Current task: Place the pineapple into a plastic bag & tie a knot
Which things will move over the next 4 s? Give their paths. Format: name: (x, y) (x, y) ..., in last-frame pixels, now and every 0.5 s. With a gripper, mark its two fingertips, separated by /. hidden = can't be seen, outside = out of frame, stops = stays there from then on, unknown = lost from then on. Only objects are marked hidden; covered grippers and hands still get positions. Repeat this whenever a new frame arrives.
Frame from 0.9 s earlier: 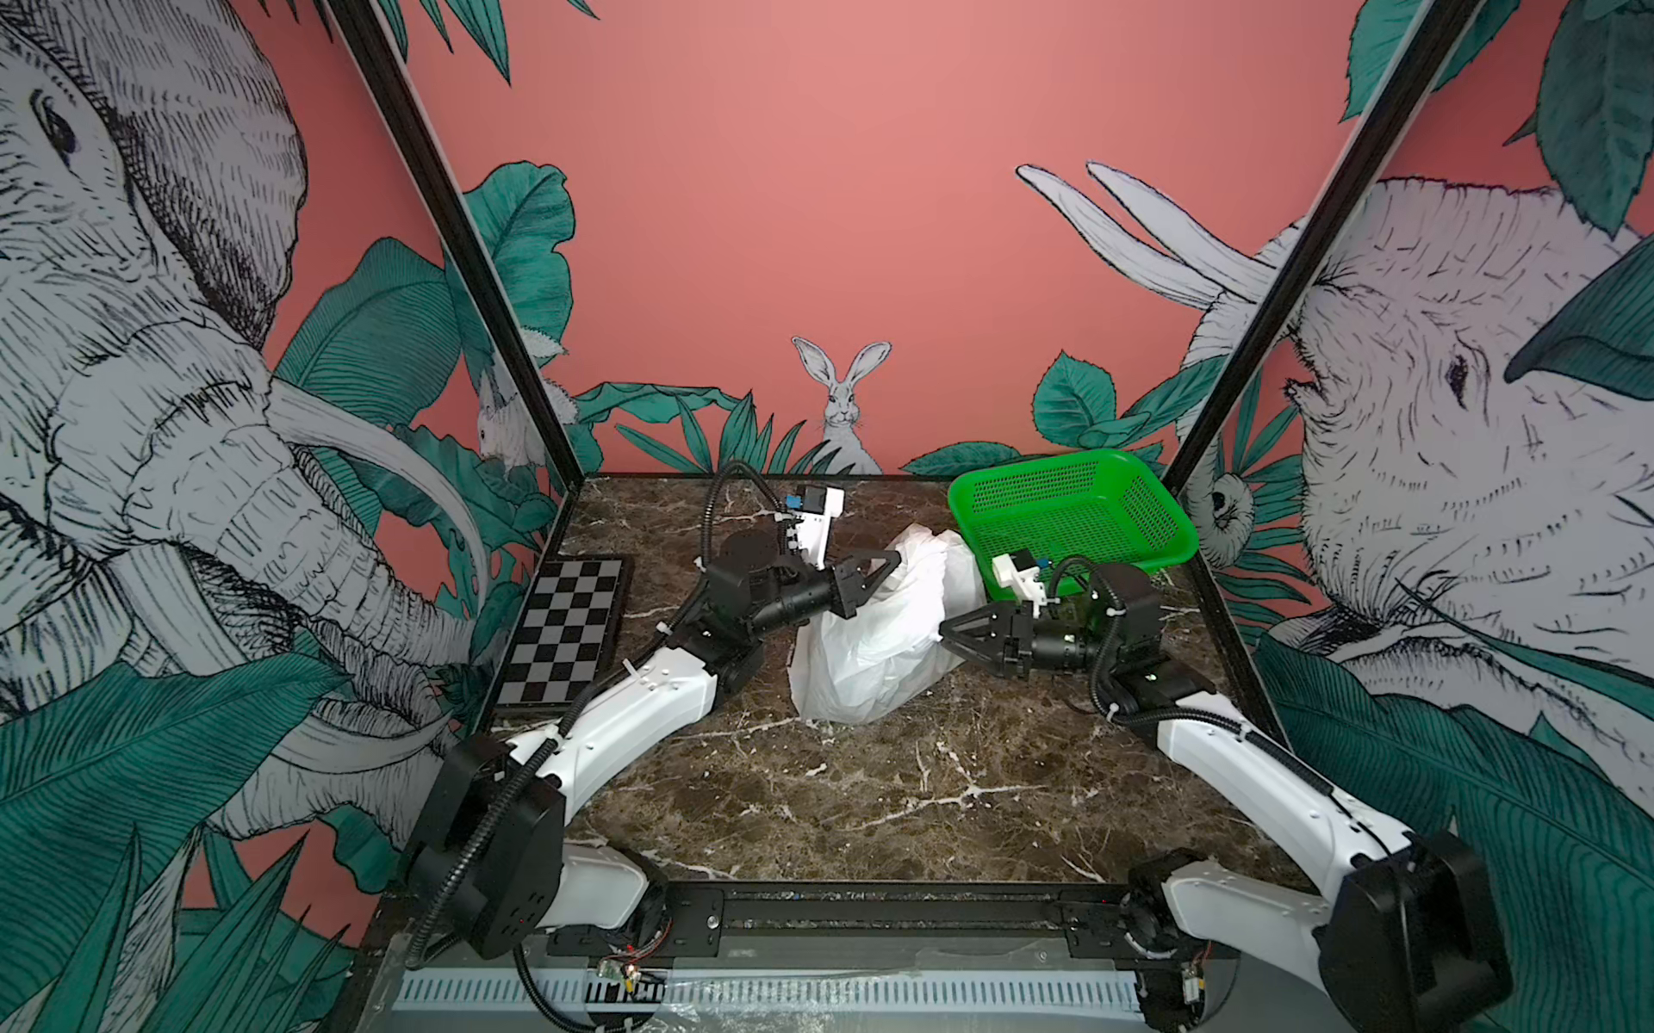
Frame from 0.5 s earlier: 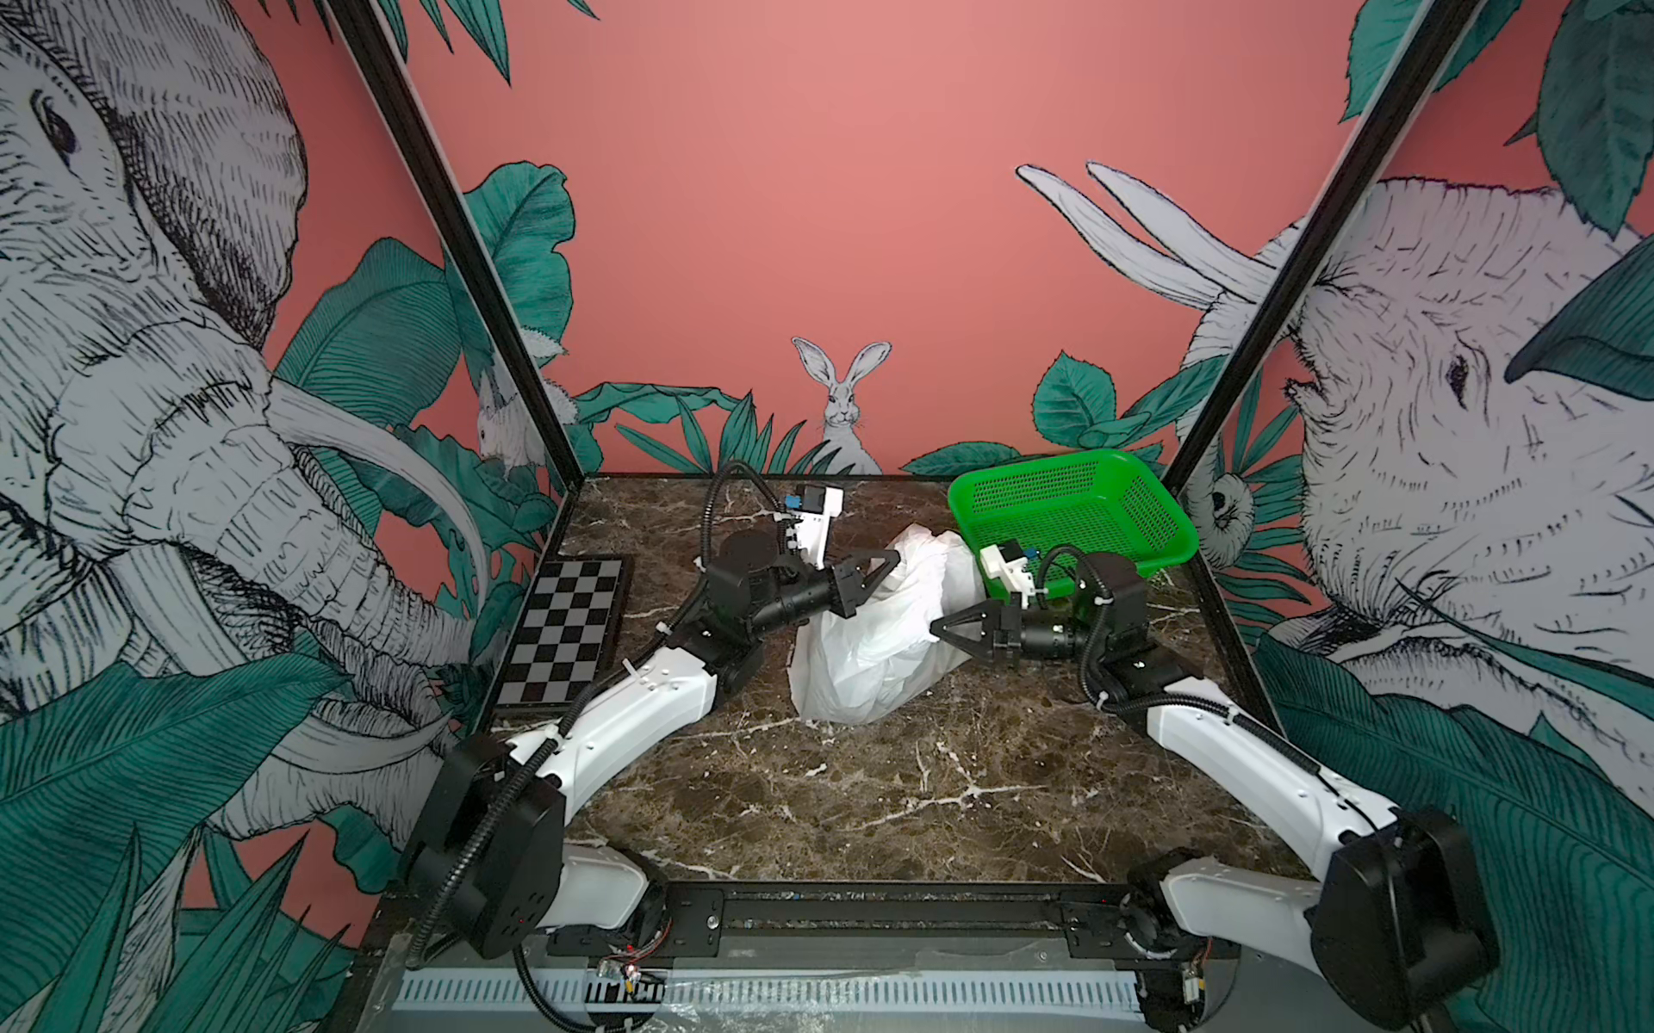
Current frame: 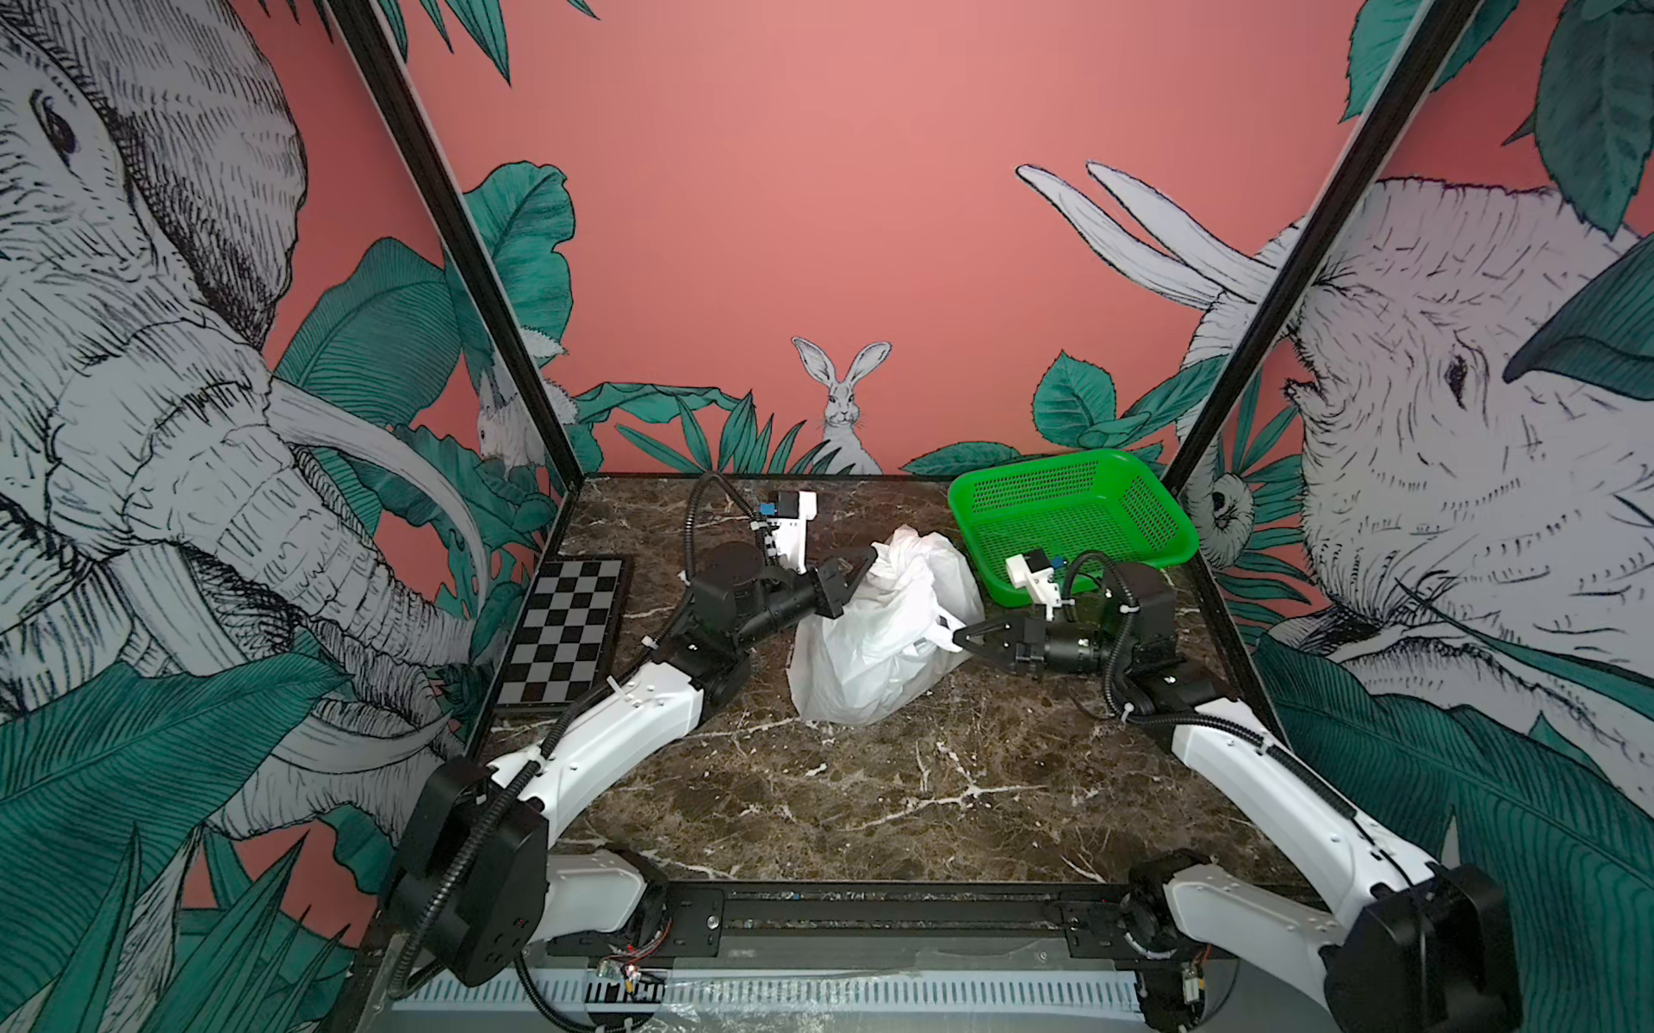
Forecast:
robot's left gripper: (872, 551)/(873, 551) (841, 545)/(842, 545) (830, 546)/(844, 545) (861, 562)/(889, 561) (810, 536)/(811, 536) (731, 544)/(776, 523) (636, 560)/(710, 552) (646, 633)/(711, 639) (634, 610)/(697, 612)
robot's right gripper: (954, 638)/(955, 639) (976, 641)/(976, 642) (993, 642)/(994, 642) (991, 641)/(992, 642) (1012, 630)/(1013, 631) (1033, 617)/(1058, 653) (1142, 606)/(1210, 641) (1096, 637)/(1162, 650) (1065, 620)/(1128, 622)

